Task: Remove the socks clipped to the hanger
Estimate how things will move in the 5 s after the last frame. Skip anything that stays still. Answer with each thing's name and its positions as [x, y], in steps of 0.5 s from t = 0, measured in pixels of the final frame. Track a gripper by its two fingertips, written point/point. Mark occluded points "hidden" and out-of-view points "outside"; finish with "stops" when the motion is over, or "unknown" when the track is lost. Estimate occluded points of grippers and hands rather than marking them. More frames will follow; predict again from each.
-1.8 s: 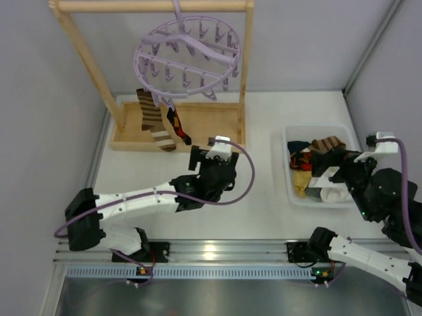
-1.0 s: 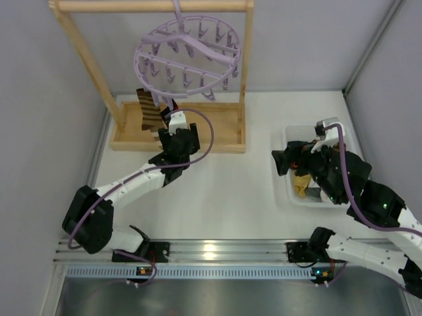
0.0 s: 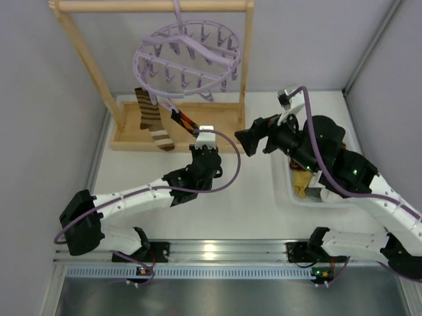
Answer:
black, red and orange argyle sock: [187, 125] [203, 130] [215, 134] [216, 134] [217, 135] [223, 149] [232, 167] [250, 177] [280, 159] [316, 153] [318, 154]
brown striped sock: [153, 120] [165, 127] [180, 133] [175, 131] [174, 130] [172, 130] [171, 129] [169, 128] [165, 126] stops
robot's left gripper: [207, 144]/[207, 144] [224, 151]/[224, 151] [233, 152]/[233, 152] [234, 152]/[234, 152] [236, 153]/[236, 153] [237, 155]/[237, 155] [235, 173]/[235, 173] [244, 183]/[244, 183] [281, 148]/[281, 148] [321, 133]/[321, 133] [316, 149]/[330, 168]
robot's right gripper: [236, 132]/[260, 120] [196, 110]/[223, 96] [195, 112]/[218, 97] [201, 107]/[221, 95] [205, 101]/[219, 93] [208, 98]/[213, 95] [200, 107]/[216, 98] [255, 136]/[284, 124] [325, 155]/[356, 154] [362, 160]/[387, 159] [340, 165]/[365, 161]

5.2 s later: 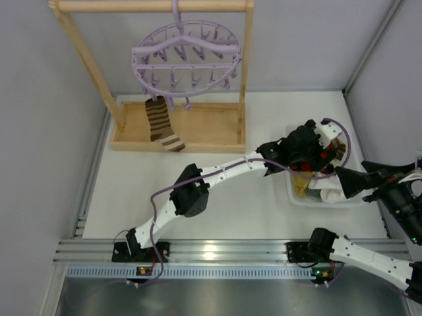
brown striped sock: [162, 125] [162, 125] [160, 124] [160, 124] [157, 121] [161, 122] [192, 130] [224, 133] [234, 133] [238, 131] [237, 131]
robot's left gripper: [314, 140]/[330, 159] [254, 141]/[277, 155] [187, 149]/[212, 149] [157, 139]/[178, 132] [159, 135]/[168, 130] [175, 138]/[175, 138] [212, 153]/[212, 153] [236, 152]/[236, 152] [247, 151]/[247, 151] [249, 150]/[249, 150] [251, 150]/[251, 150]
robot's right gripper: [338, 165]/[363, 161] [329, 160]/[353, 155] [313, 159]/[337, 152] [289, 161]/[312, 150] [276, 164]/[298, 149] [264, 162]/[287, 147] [247, 128]/[272, 113] [202, 117]/[228, 103] [216, 100]/[239, 90] [209, 99]/[229, 89] [213, 100]/[230, 90]

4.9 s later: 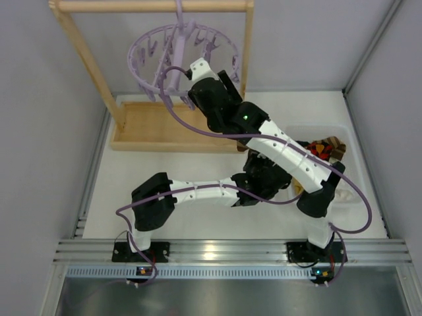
brown striped sock: [237, 131] [237, 131] [235, 138] [221, 160] [218, 185] [230, 192] [266, 184] [312, 159] stops
robot's left gripper: [251, 150]/[251, 150] [251, 150]/[251, 150] [251, 151]/[251, 151] [228, 162]/[228, 162] [219, 176]/[219, 176] [229, 184]/[229, 184] [270, 176]/[270, 177] [321, 148]/[321, 149] [312, 163]/[314, 165] [307, 148]/[324, 160] [266, 146]/[287, 158]
robot's right gripper: [212, 100]/[230, 89] [217, 95]/[231, 87] [219, 91]/[223, 88] [205, 96]/[209, 93] [197, 108]/[210, 99] [245, 134]/[273, 121] [306, 159]/[337, 160] [352, 156]/[382, 165] [340, 161]/[370, 167] [336, 162]/[366, 167] [334, 161]/[364, 165]

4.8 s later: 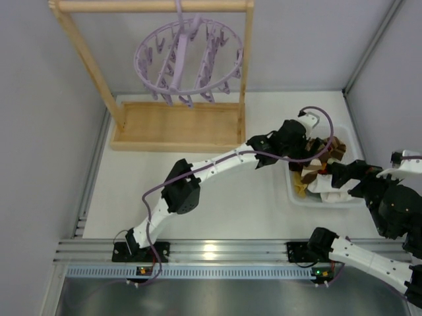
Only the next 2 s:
robot's left gripper: [292, 143]/[312, 156] [216, 145]/[240, 151] [138, 155]/[164, 150] [113, 167]/[140, 162] [114, 169]/[141, 163]
robot's right gripper: [335, 162]/[365, 167] [313, 160]/[344, 160] [304, 152]/[332, 156] [322, 163]/[353, 164] [322, 167]/[354, 167]

